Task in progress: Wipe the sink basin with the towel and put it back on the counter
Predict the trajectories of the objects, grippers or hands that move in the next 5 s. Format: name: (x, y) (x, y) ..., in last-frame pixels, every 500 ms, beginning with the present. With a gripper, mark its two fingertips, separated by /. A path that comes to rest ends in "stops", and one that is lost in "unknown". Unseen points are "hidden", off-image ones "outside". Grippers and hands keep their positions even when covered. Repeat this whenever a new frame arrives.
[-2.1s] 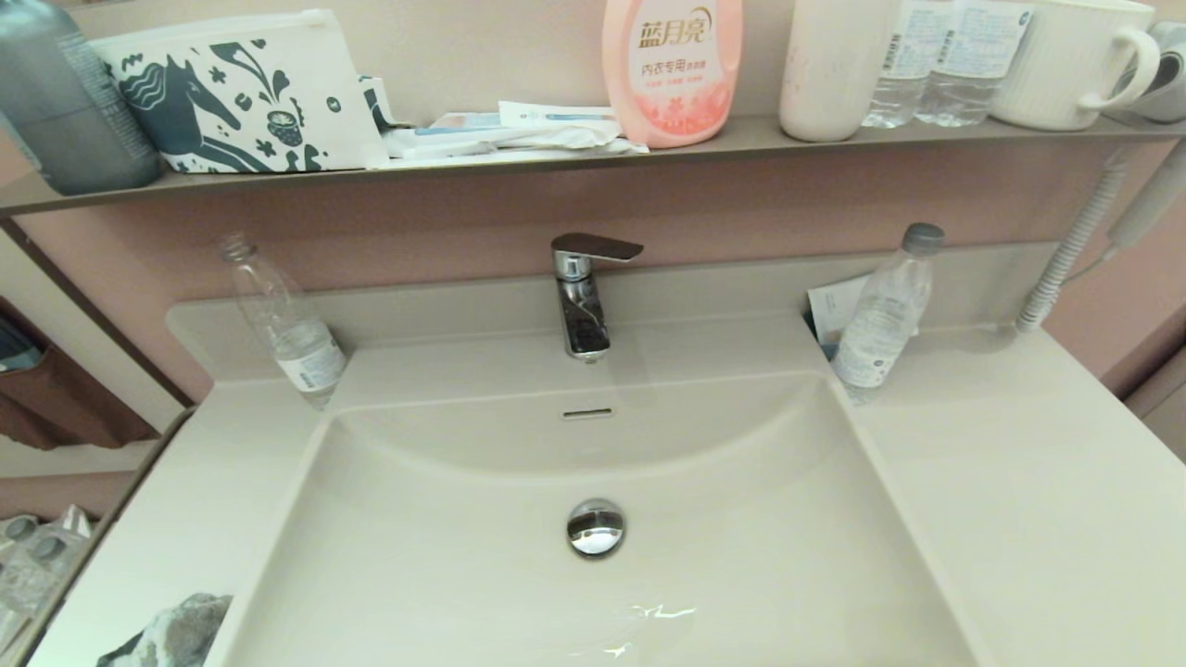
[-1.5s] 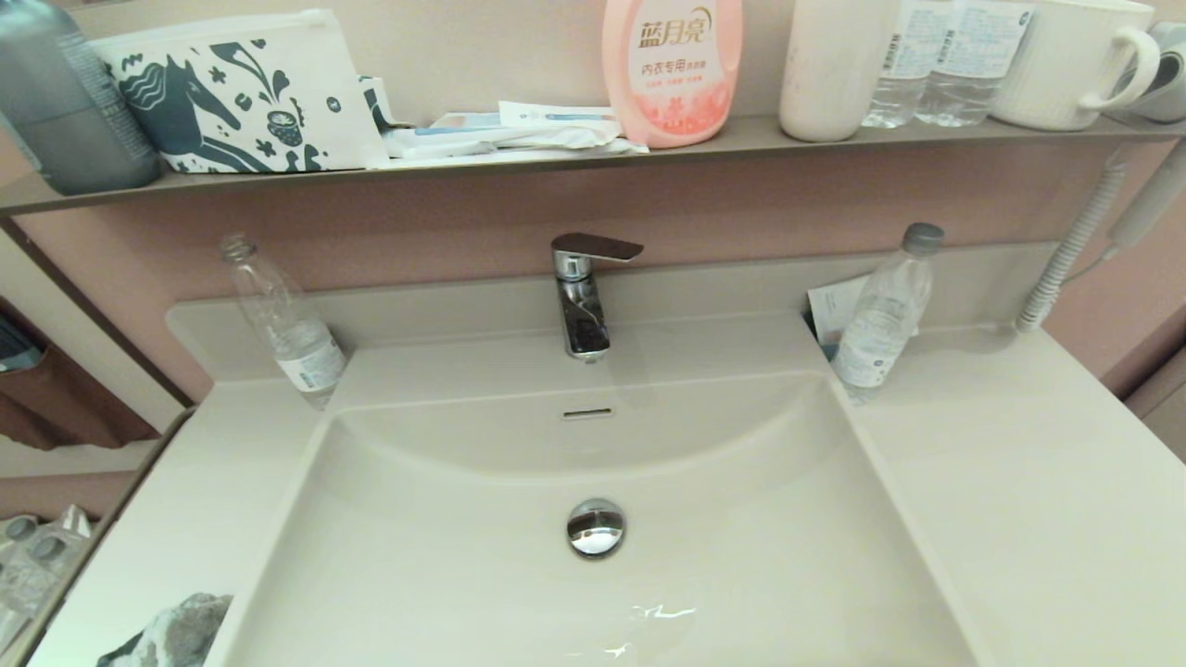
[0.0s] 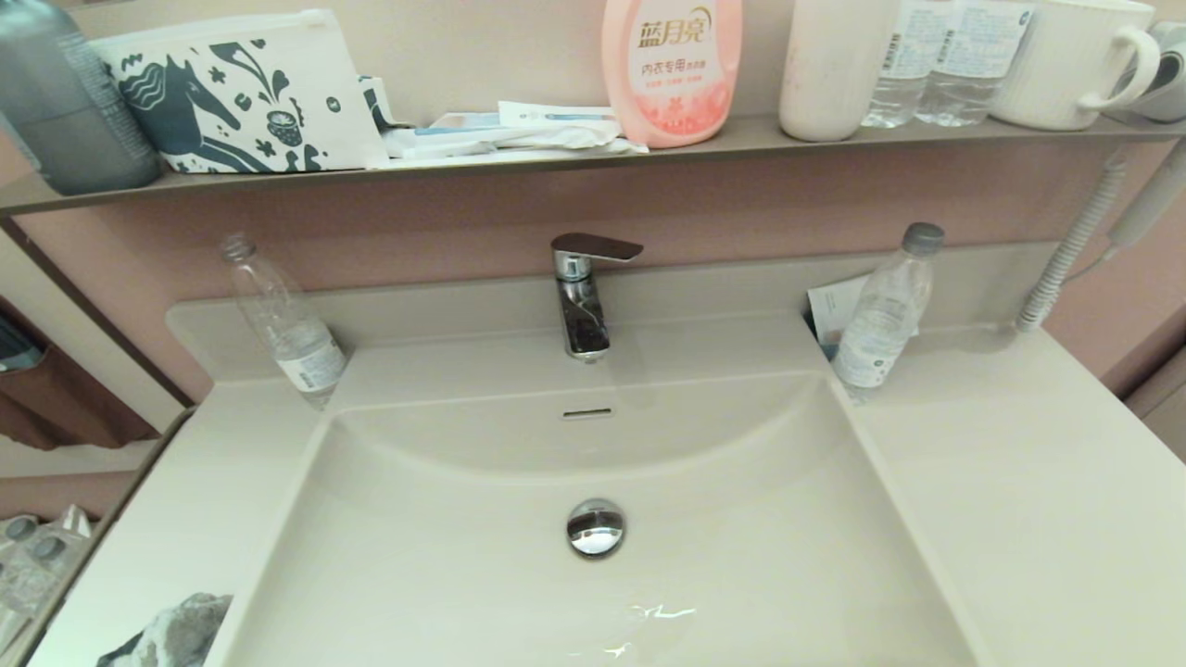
robot's right gripper: outside outside (943, 301)/(945, 301) (736, 287)/(738, 287) (643, 268)/(644, 267) (594, 235)/(595, 235) (593, 234)/(595, 233) (604, 279)/(605, 278) (597, 252)/(599, 252) (594, 253)/(595, 252) (587, 216)/(588, 215)

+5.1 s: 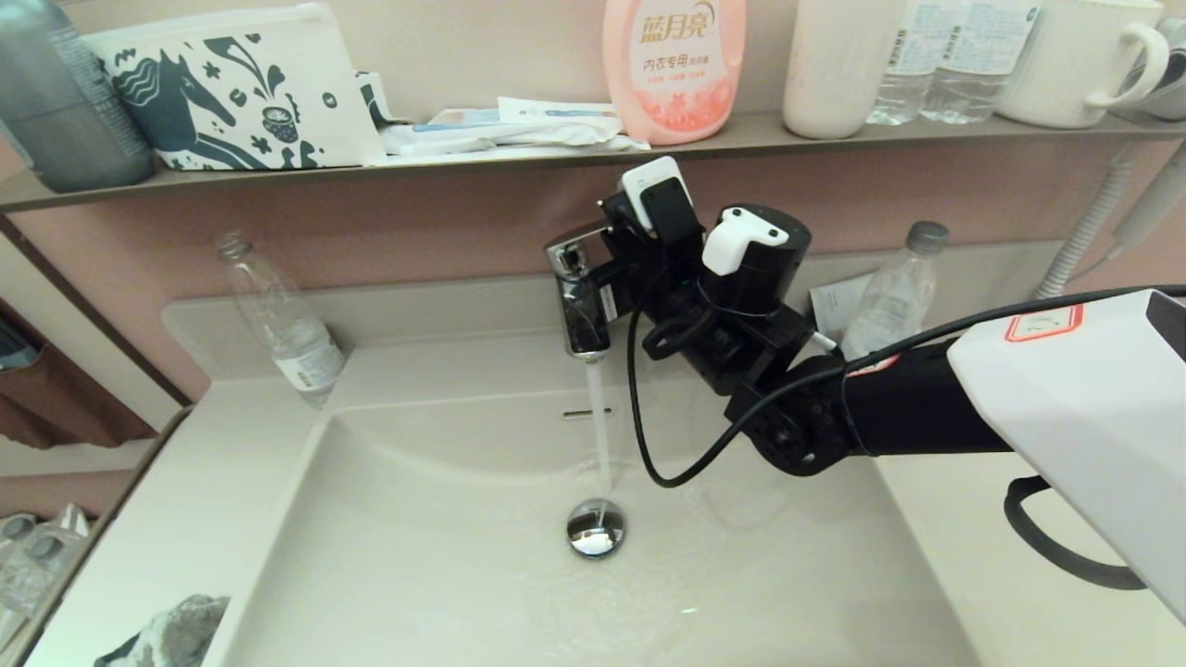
robot's right gripper: (586, 215)/(588, 215) (585, 231)/(587, 230) (572, 208)/(574, 208) (525, 217)/(527, 217) (537, 202)/(539, 201) (562, 209)/(564, 208) (569, 255)/(571, 254) (599, 235)/(601, 234) (847, 241)/(849, 240) outside outside

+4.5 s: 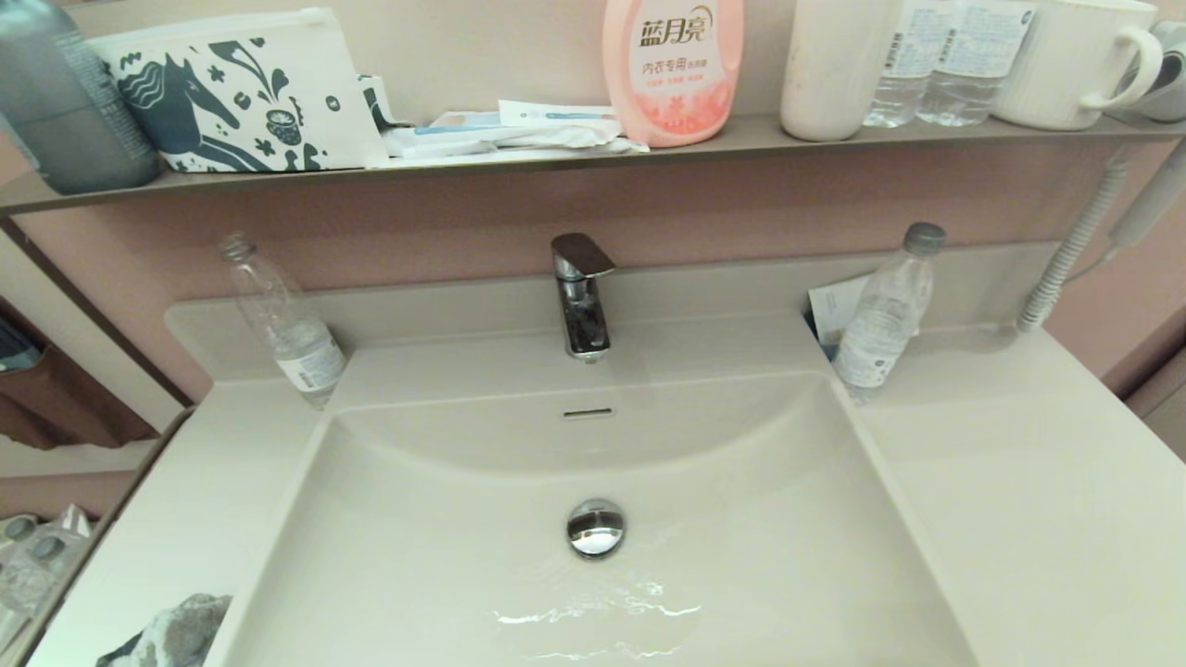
robot's left gripper: outside outside outside outside outside outside outside outside (43, 657)/(47, 656) (98, 621)/(115, 614) (53, 639)/(156, 599)

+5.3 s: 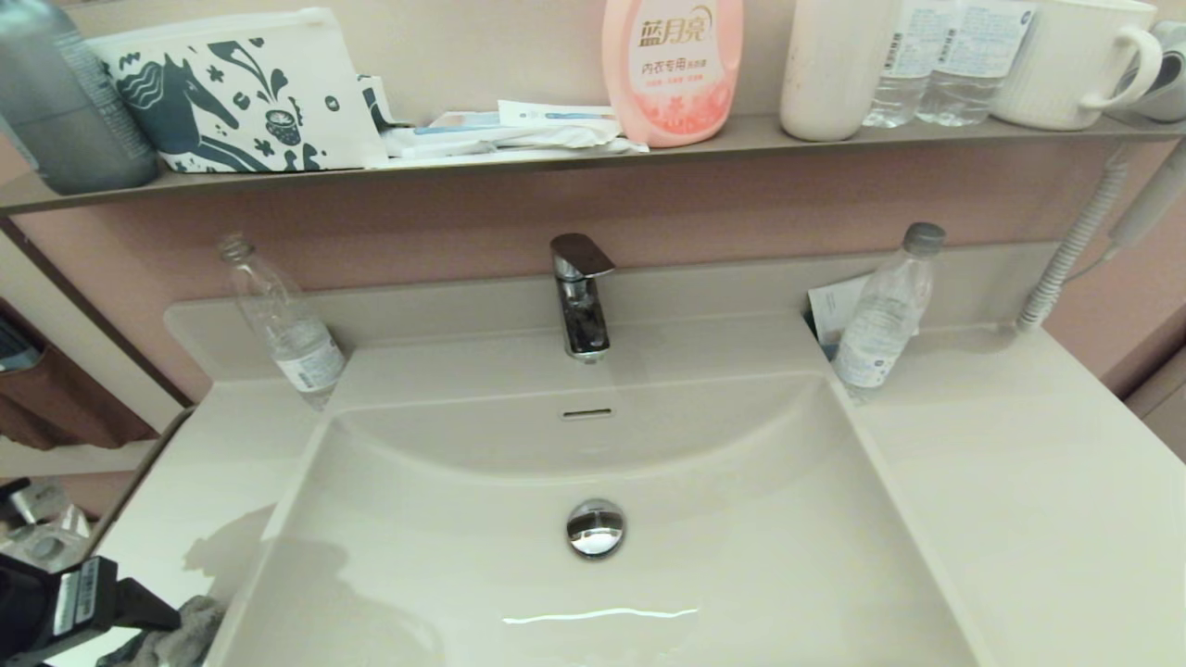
gray towel: (163, 652) (163, 652) (167, 652) (145, 640) (122, 627) (118, 598) (151, 537) (212, 490) (354, 505) (412, 520) (466, 526)
robot's left gripper: outside/(166, 627) outside/(178, 657) outside/(201, 658) outside (109, 655)/(120, 650) (23, 596)/(36, 591) outside (157, 447)/(169, 443) (332, 469)/(341, 467) (393, 494)/(401, 493) (469, 493)/(476, 492)

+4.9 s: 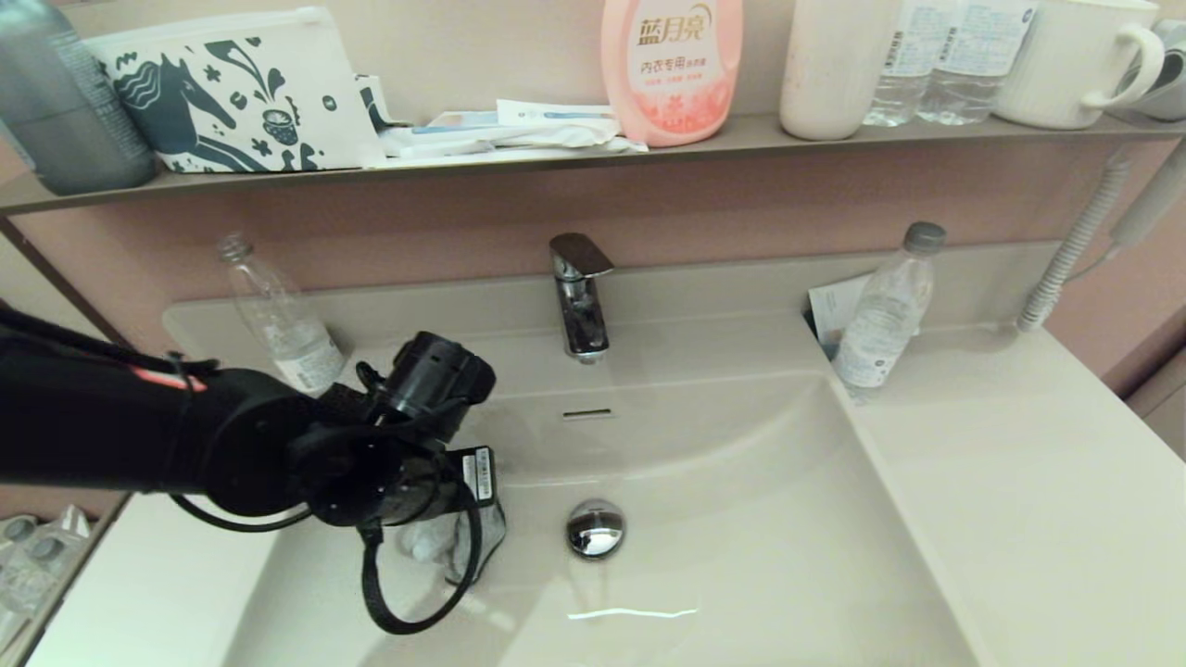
gray towel: (450, 528) (507, 520) (554, 511) (582, 503) (607, 499) (621, 509) (602, 555) (583, 601) (539, 603) (472, 566) (465, 537)
robot's left gripper: (452, 486)/(460, 485) (510, 492)/(516, 491) (562, 489)/(569, 488) (601, 487)/(607, 487) (640, 479)/(647, 479) (677, 477)/(684, 478) (684, 497)/(691, 498) (632, 565)/(641, 566) (517, 611)/(526, 612) (381, 565)/(389, 566) (439, 501)/(446, 502)

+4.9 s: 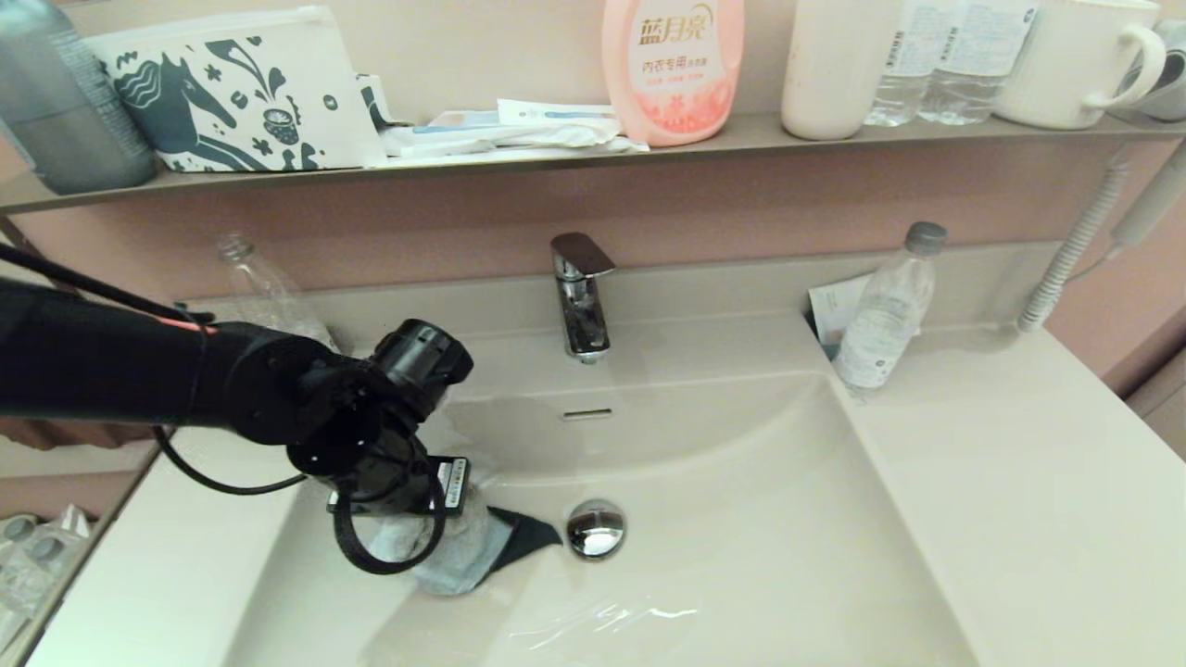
gray towel: (458, 537) (512, 537) (557, 532) (597, 526) (627, 554) (628, 619) (550, 660) (450, 562) (408, 487) (423, 465) (439, 465)
robot's left gripper: (426, 502)/(433, 502) (532, 505)/(539, 505) (584, 510)/(591, 510) (631, 502)/(637, 503) (676, 533)/(683, 535) (661, 608)/(669, 610) (563, 634)/(572, 636) (443, 542)/(453, 543) (383, 468)/(392, 468) (396, 438)/(403, 438) (438, 438)/(445, 437)

